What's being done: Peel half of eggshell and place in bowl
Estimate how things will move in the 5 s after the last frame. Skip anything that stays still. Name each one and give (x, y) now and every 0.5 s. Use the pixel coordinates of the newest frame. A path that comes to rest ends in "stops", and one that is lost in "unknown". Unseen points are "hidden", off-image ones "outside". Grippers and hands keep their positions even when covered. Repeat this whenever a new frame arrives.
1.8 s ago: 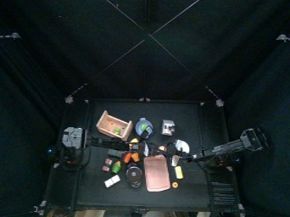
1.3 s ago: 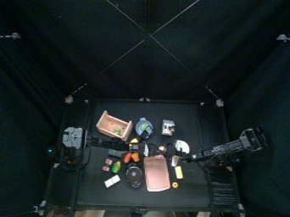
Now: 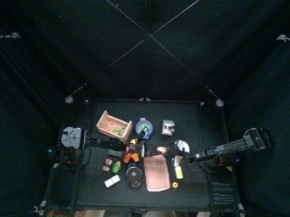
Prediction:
tan eggshell half: (160, 149) (159, 149) (159, 150) (158, 150) (156, 149) (155, 149) (153, 148) (153, 141) (149, 132) (143, 124) (143, 125)
robot's left gripper: (157, 151) (157, 151) (157, 151) (155, 151) (154, 151) (152, 151) (150, 151) (151, 143) (146, 128) stops

